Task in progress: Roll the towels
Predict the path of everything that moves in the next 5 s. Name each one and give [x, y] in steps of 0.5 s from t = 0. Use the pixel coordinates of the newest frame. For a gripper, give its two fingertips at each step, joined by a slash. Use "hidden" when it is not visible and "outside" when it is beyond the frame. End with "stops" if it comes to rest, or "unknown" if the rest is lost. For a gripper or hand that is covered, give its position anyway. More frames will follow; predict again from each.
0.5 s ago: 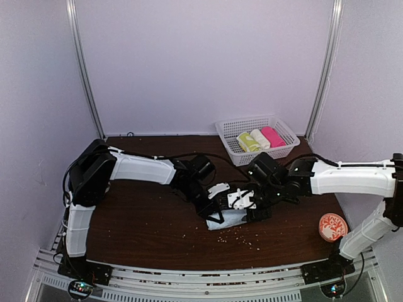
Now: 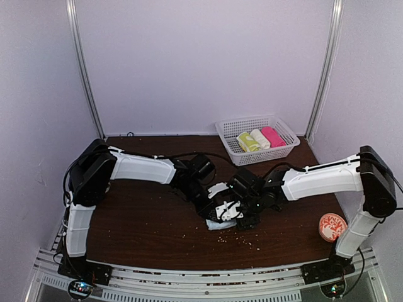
light blue towel: [229, 219] [228, 206] [228, 193] [239, 150] [247, 122] [246, 134] [238, 139] [236, 140] [233, 140] stops
robot's left gripper: [219, 220]/[221, 223] [213, 215]/[216, 220] [189, 184]/[195, 192] [166, 159]/[175, 166] [165, 158]/[174, 165] [167, 160]/[176, 168] [168, 162]/[176, 169] [167, 162]/[177, 171] [168, 162]/[177, 171] [167, 162]/[177, 170] [148, 156]/[166, 165]
robot's right gripper: [237, 226]/[233, 207] [230, 219]/[229, 213] [232, 211]/[232, 204] [238, 135]/[241, 131] [248, 124]/[253, 123] [246, 136]/[251, 135] [239, 143]/[244, 142] [235, 144]/[245, 142] [230, 137]/[250, 134] [235, 126]/[256, 122] [273, 132]/[294, 131]

